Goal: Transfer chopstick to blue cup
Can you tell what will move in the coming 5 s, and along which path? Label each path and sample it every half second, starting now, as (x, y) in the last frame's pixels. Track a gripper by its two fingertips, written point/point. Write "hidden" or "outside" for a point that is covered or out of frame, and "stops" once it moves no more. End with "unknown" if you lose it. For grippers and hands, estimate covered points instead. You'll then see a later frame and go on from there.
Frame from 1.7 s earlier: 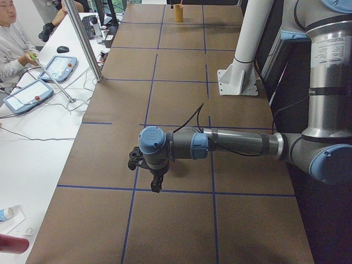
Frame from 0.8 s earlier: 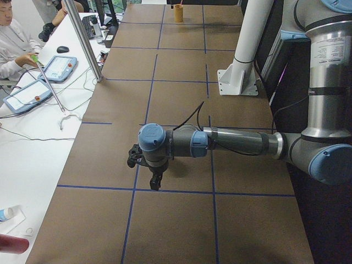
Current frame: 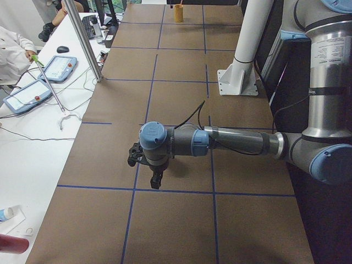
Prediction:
blue cup: hidden hidden hidden (164, 148) (158, 129) (160, 104) (166, 77) (163, 73) stops
robot's left gripper: (159, 185)/(164, 165) (159, 176)/(162, 157) (160, 167)/(162, 150) (162, 165)/(164, 150) (160, 148)/(160, 146) (159, 99)/(159, 98) (169, 77)/(169, 77) (166, 74)/(166, 73) (165, 74)/(165, 74) (165, 76)/(164, 75) (164, 72)/(161, 64)

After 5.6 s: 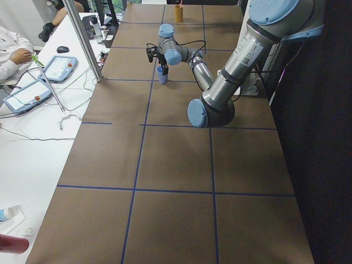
pink chopstick: (180, 5) (180, 5) (180, 5) (180, 4) (178, 5) (174, 5) (170, 4) (168, 20) (167, 37) (166, 49) (166, 54)
tan wooden cup: (179, 13) (179, 13) (178, 14) (178, 14) (176, 15) (173, 15) stops
robot's left gripper: (164, 75)/(160, 65) (164, 76)/(160, 66) (164, 77)/(160, 66) (164, 77)/(161, 66) (164, 77)/(161, 67) (164, 78)/(161, 68) (165, 76)/(161, 65) (165, 80)/(162, 67) (167, 90)/(164, 78) (168, 93)/(164, 81) (168, 94)/(165, 82)
robot's right gripper: (178, 3)/outside (180, 3)/outside (181, 5)/(181, 1) (182, 5)/(182, 3) (181, 4)/(181, 3) outside outside outside (168, 20)/(168, 20) (172, 37)/(172, 37) (170, 42)/(171, 42)

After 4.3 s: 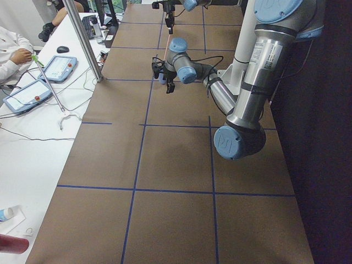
pink chopstick: (167, 48) (166, 52) (166, 56) (166, 58) (166, 60) (168, 64) (169, 67) stops
robot's left gripper: (168, 93)/(164, 81) (168, 94)/(164, 81) (168, 94)/(165, 82) (168, 94)/(165, 82) (168, 94)/(165, 82) (168, 106)/(166, 94) (165, 128)/(166, 116) (164, 153)/(169, 138) (166, 182)/(172, 163) (171, 191)/(176, 171) (170, 190)/(175, 171)
robot's right gripper: (170, 33)/(171, 33) (172, 41)/(172, 40) (169, 44)/(170, 44) (170, 46)/(170, 46) (167, 44)/(170, 42) (155, 27)/(159, 26) (154, 13)/(155, 10) (164, 1)/outside outside outside outside

